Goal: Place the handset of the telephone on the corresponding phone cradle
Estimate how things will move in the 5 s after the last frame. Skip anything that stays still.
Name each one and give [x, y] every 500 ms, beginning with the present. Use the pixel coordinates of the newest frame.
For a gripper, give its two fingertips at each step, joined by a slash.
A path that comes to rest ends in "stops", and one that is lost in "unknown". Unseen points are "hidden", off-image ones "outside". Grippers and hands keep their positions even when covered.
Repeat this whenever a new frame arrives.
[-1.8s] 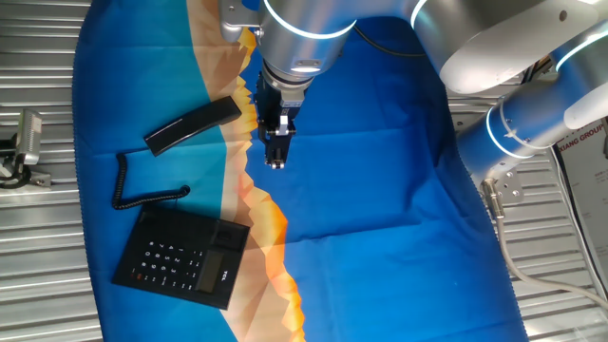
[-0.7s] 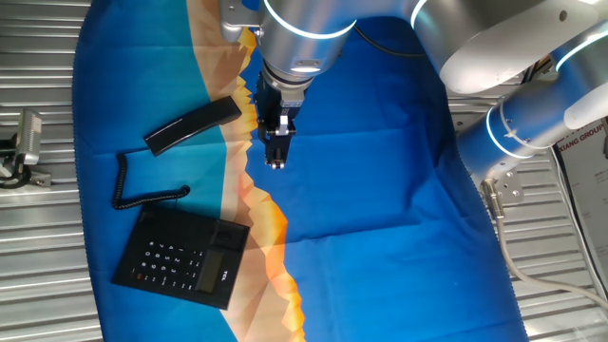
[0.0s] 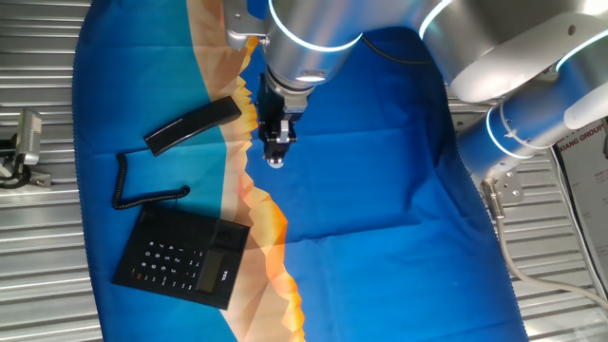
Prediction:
gripper: [269, 151]/[265, 119] [266, 143]/[265, 129] [266, 136]/[266, 136] [263, 135]/[263, 135] [259, 133]/[259, 133] [253, 129]/[253, 129] [246, 129]/[246, 129] [234, 124]/[234, 124] [228, 121]/[228, 121] [226, 120]/[226, 120] [224, 117]/[224, 116]

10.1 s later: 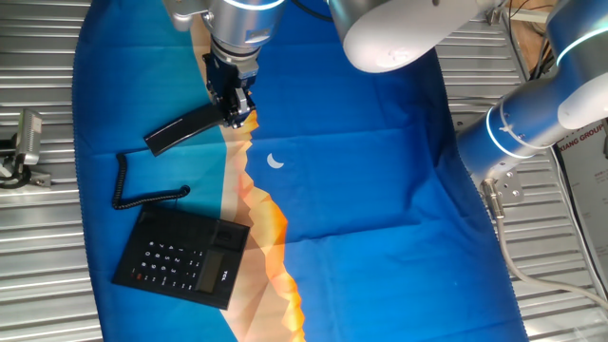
gripper: [228, 122]/[220, 104] [228, 122]/[220, 104] [229, 122]/[221, 104] [229, 121]/[220, 104] [222, 118]/[213, 101] [219, 116]/[209, 100] [214, 117]/[204, 101] [208, 120]/[198, 105] [205, 121]/[195, 106] [204, 122]/[193, 106] [205, 125]/[190, 103]

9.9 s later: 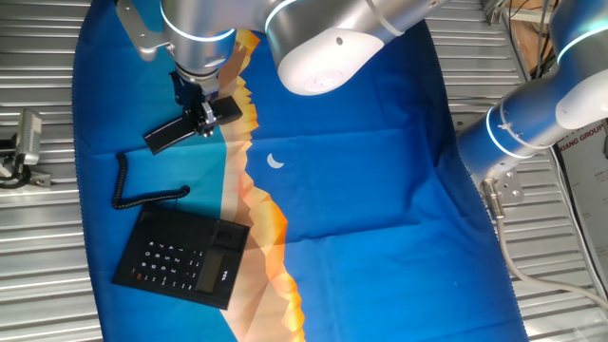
black telephone handset: [193, 123] [195, 122] [196, 120] [197, 120] [194, 120] [193, 120] [190, 124] [187, 129] [186, 133] [187, 137] [189, 142]
gripper: [199, 130]/[190, 113] [201, 129]/[191, 111] [203, 127]/[194, 110] [203, 126]/[194, 109] [198, 127]/[190, 109] [197, 128]/[190, 109] [195, 132]/[189, 113] [190, 138]/[185, 118] [189, 142]/[186, 122] [188, 146]/[187, 125] [190, 152]/[189, 131]

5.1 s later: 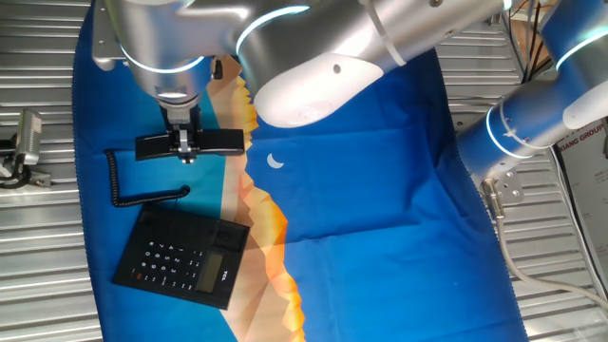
black telephone handset: [190, 143] [191, 151] [192, 158] [190, 162] [188, 167] [188, 172] stops
gripper: [190, 152]/[190, 132] [192, 160]/[193, 139] [192, 167]/[194, 146] [191, 171]/[194, 150] [186, 177]/[190, 156] [187, 181]/[191, 160] stops

